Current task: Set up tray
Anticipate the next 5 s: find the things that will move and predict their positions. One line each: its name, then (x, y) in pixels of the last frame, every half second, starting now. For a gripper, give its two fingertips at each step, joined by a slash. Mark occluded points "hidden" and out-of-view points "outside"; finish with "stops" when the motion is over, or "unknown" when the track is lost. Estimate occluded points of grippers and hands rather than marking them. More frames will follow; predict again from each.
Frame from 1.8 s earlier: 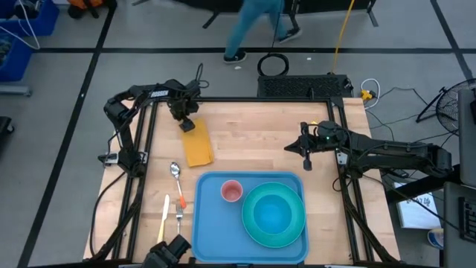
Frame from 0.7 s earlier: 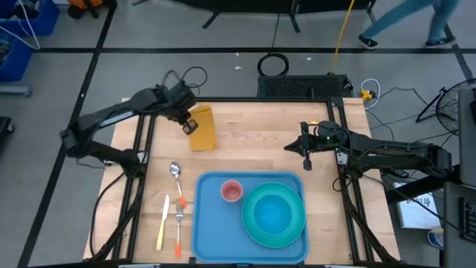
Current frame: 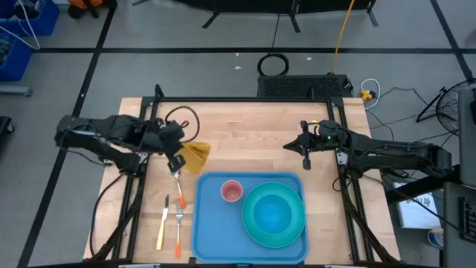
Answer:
yellow napkin: (193, 156) (204, 189) (214, 221) (208, 224) (203, 220) (204, 217) stops
robot's left gripper: (185, 145)/(185, 146) (192, 184)/(192, 184) (202, 225)/(203, 225) (199, 226)/(199, 226) (194, 207)/(195, 207) (198, 195)/(199, 195) (194, 187)/(199, 198) (207, 224)/(207, 235) (203, 232)/(199, 249) (206, 236)/(202, 249) (206, 237)/(204, 243)

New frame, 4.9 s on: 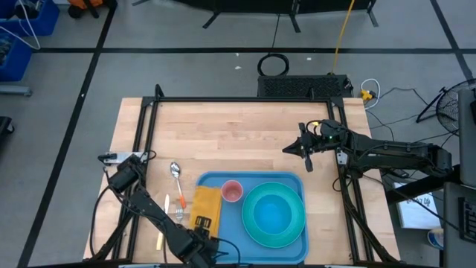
robot's left gripper: (206, 236)/(203, 244) (210, 241)/(210, 242) (213, 240)/(213, 241) (213, 239)/(212, 243) (211, 235)/(209, 244) (200, 205)/(201, 212) (209, 178)/(209, 179) (193, 168)/(193, 168) (177, 177)/(177, 177) (183, 179)/(189, 180) (173, 181)/(186, 181)

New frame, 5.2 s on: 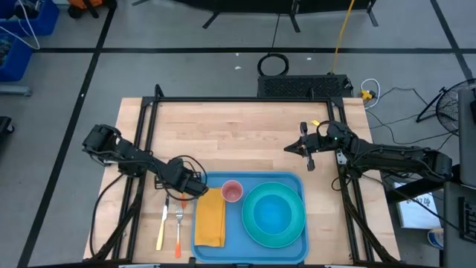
orange-handled spoon: (178, 185) (178, 185) (178, 185) (178, 183) (177, 181) (181, 183) (201, 198) (215, 210) stops
robot's left gripper: (174, 181)/(185, 180) (176, 180)/(182, 180) (173, 182)/(179, 182) (176, 184)/(182, 184) (179, 182)/(180, 182) (183, 174)/(184, 174) (206, 188)/(206, 188) (218, 211)/(218, 211) (215, 210)/(216, 210) (215, 211)/(217, 211) (213, 210)/(219, 212)

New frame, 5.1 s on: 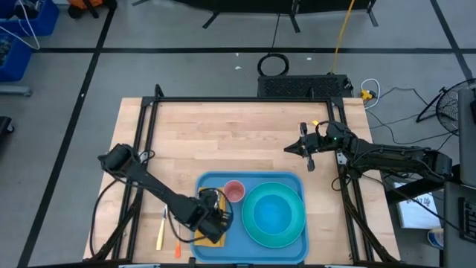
orange-handled fork: (178, 230) hidden hidden hidden hidden hidden (208, 210) stops
robot's left gripper: (213, 213)/(220, 215) (178, 231)/(184, 233) (174, 224)/(182, 225) (175, 225)/(182, 226) (179, 224)/(180, 224) (188, 213)/(188, 213) (208, 203)/(209, 203) (207, 208)/(208, 208) stops

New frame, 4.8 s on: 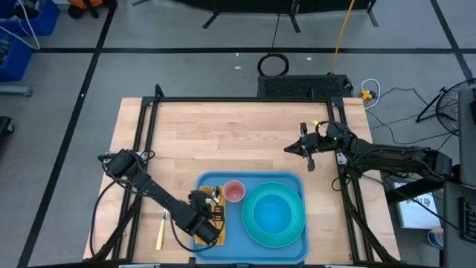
yellow-handled knife: (163, 223) (163, 223) (163, 223) (163, 223) (163, 223) (163, 223) (166, 223) (170, 223) (194, 208) (203, 209) (202, 211)
robot's left gripper: (206, 207)/(207, 207) (207, 207)/(209, 207) (204, 207)/(211, 209) (165, 222)/(173, 224) (157, 220)/(166, 223) (157, 226)/(167, 229) (163, 228)/(167, 230) (168, 225)/(170, 225) (192, 214)/(194, 214) (201, 214)/(203, 215) (200, 217)/(203, 217)

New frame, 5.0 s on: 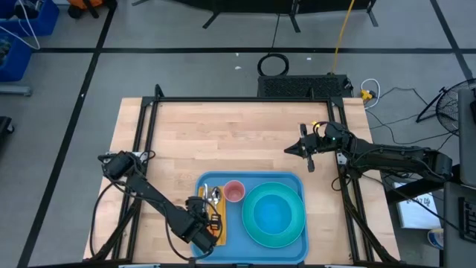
robot's left gripper: (200, 217)/(203, 217) (201, 218)/(203, 219) (200, 220)/(202, 220) (199, 218)/(205, 219) (192, 214)/(202, 216) (203, 210)/(209, 214) (214, 213)/(214, 213) (209, 209)/(209, 209) (206, 210)/(206, 210) (219, 205)/(219, 205) (203, 191)/(203, 191)

